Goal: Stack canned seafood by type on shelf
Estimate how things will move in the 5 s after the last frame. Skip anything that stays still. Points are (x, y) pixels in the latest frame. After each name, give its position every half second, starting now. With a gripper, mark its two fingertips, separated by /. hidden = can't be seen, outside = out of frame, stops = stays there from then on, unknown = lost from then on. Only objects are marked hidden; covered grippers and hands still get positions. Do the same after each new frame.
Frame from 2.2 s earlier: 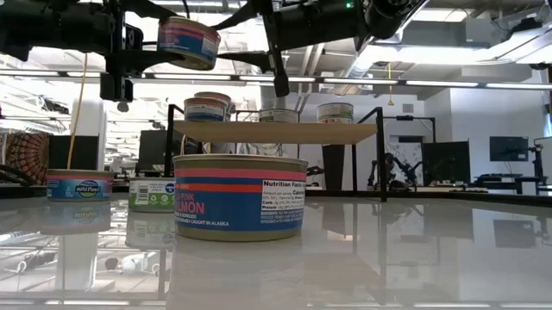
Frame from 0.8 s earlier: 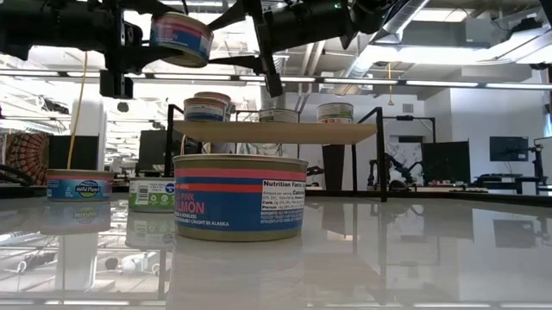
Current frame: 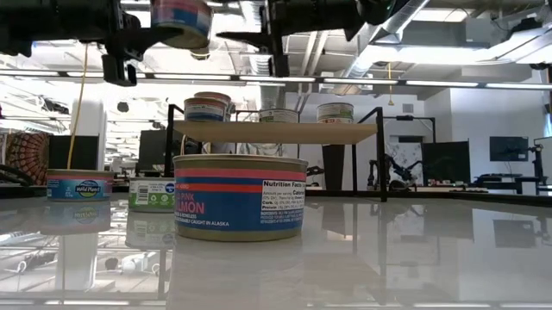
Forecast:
blue and pink salmon can: (181, 22) (180, 18) (180, 14) (180, 12) (181, 21) (184, 39) (190, 39) (192, 29) (191, 25) (190, 20) (189, 19)
robot's left gripper: (183, 27)/outside (183, 19)/outside (183, 17)/outside (183, 16)/outside (184, 18)/outside (185, 34)/(183, 4) (195, 45)/(194, 15) (194, 28)/outside (193, 25)/outside (193, 27)/outside (194, 31)/outside
robot's right gripper: (214, 2)/(219, 35) (215, 22)/(222, 52) (213, 26)/(222, 57) (211, 16)/(226, 67) outside/(219, 46) (209, 4)/(221, 57) (193, 21)/(206, 73) (195, 3)/(201, 56) outside/(199, 43) (196, 9)/(199, 40) (196, 9)/(199, 40)

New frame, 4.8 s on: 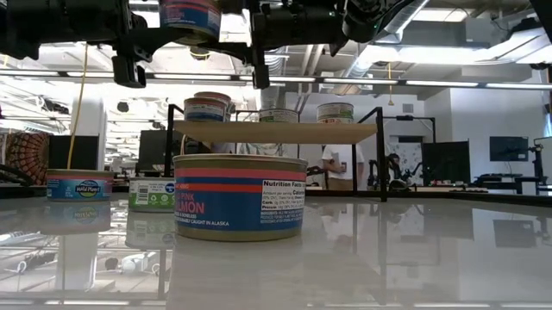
blue and pink salmon can: (190, 18) (188, 20) (194, 23) (201, 30) (198, 62) (201, 77) (205, 86) stops
robot's left gripper: (194, 29)/outside (196, 42)/(195, 8) (190, 42)/(186, 1) (166, 50)/(164, 9) (159, 46)/(155, 5) (149, 47)/(145, 6) stops
robot's right gripper: (196, 9)/(199, 40) (196, 10)/(199, 41) (202, 20)/(206, 49) (206, 10)/(209, 37) (206, 54)/(214, 75) (206, 78)/(215, 96) (207, 78)/(218, 98) (207, 78)/(218, 98) (207, 77)/(218, 97) (205, 74)/(218, 99) (202, 69)/(219, 102)

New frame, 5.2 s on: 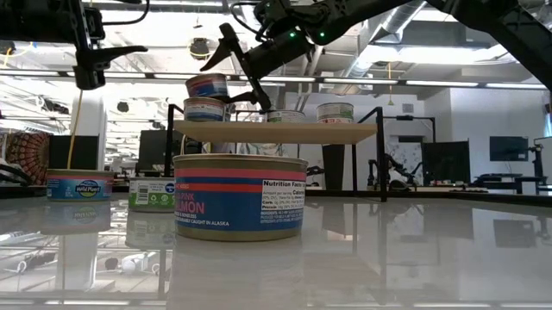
robot's left gripper: (148, 47)/(143, 6) (162, 72)/(163, 34) (182, 81)/(193, 53) (204, 85)/(215, 61) (202, 77)/(212, 54) (198, 82)/(210, 60) (200, 78)/(211, 55) (200, 78)/(211, 54) (189, 62)/(197, 36) (186, 64)/(194, 37) (184, 59)/(188, 27)
robot's right gripper: (202, 69)/(219, 102) (200, 67)/(217, 101) (197, 65)/(214, 100) (197, 65)/(214, 100) (197, 66)/(215, 100) (199, 63)/(217, 98) (204, 63)/(225, 97) (207, 61)/(227, 96) (209, 55)/(228, 91) (281, 57)/(314, 78) (327, 44)/(367, 56)

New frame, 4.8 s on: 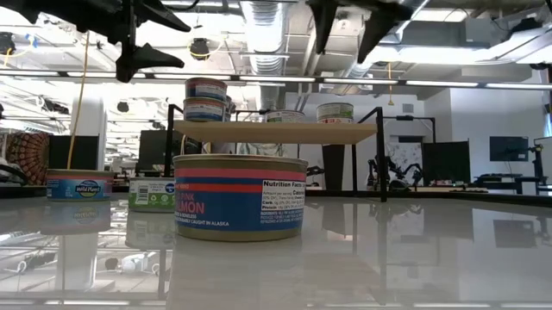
green and white tuna can: (154, 195) (154, 195) (154, 195) (154, 195) (154, 195) (166, 195) (261, 198) (307, 199) stops
robot's left gripper: (185, 62)/(191, 32) (182, 54)/(185, 20) (178, 50)/(180, 14) (170, 63)/(175, 23) (145, 57)/(145, 6) (136, 46)/outside (145, 41)/outside (160, 58)/(164, 4) (209, 88)/(230, 51) (219, 118)/(244, 86) (229, 148)/(258, 117)
robot's right gripper: (322, 56)/(362, 64) (333, 39)/(373, 54) (405, 58)/(446, 70) (357, 59)/(393, 114) (190, 91)/(216, 114) (176, 174)/(179, 174) (280, 175)/(280, 175) (370, 69)/(370, 70) (425, 86)/(427, 90) (383, 99)/(392, 114) (347, 86)/(369, 121)

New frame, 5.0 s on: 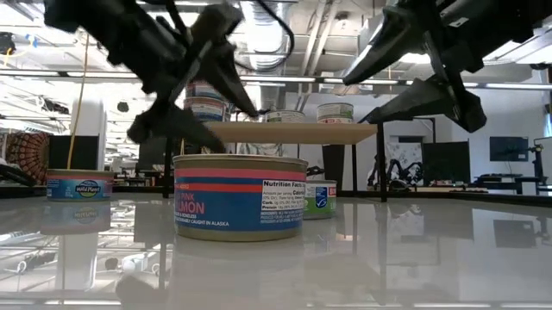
green and white tuna can: (307, 199) (307, 199) (308, 199) (308, 199) (306, 199) (306, 199) (310, 199) (310, 197) (310, 192) (306, 182) (305, 179)
robot's left gripper: (229, 148)/(258, 117) (232, 177)/(263, 148) (230, 206)/(262, 181) (238, 203)/(270, 176) (259, 185)/(289, 152) (248, 197)/(280, 164) (245, 203)/(280, 165) (250, 198)/(286, 155) (256, 220)/(296, 175) (282, 218)/(320, 171) (283, 215)/(314, 179)
robot's right gripper: (347, 86)/(369, 121) (328, 128)/(355, 163) (311, 151)/(341, 184) (319, 170)/(350, 200) (325, 180)/(336, 191) (330, 186)/(340, 195) (334, 189)/(338, 193) (336, 191)/(338, 193) (338, 193)/(339, 194) (344, 196)/(346, 198) (345, 196)/(347, 197)

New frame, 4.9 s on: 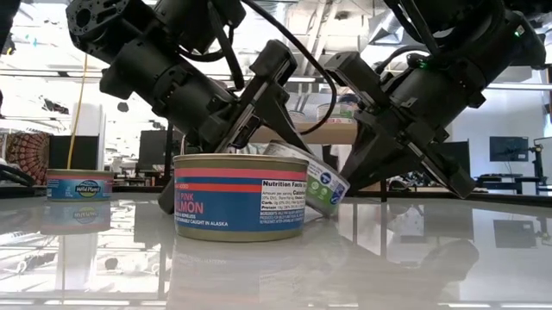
green and white tuna can: (306, 179) (303, 181) (298, 158) (317, 136) (334, 96) (325, 61) (298, 74) (295, 86) (293, 98) stops
robot's left gripper: (281, 218)/(316, 176) (294, 203)/(309, 185) (298, 171)/(311, 155) (317, 146)/(326, 131) (339, 105)/(347, 91) (326, 54)/(334, 44) (297, 82)/(303, 73) (291, 94)/(297, 85) (285, 103)/(294, 91) (283, 104)/(293, 92) (281, 106)/(291, 94)
robot's right gripper: (345, 196)/(347, 198) (344, 192)/(349, 197) (400, 142)/(410, 149) (441, 133)/(447, 143) (445, 140)/(444, 151) (447, 134)/(444, 146) (424, 115)/(422, 127) (409, 127)/(410, 138) (409, 133)/(411, 144) stops

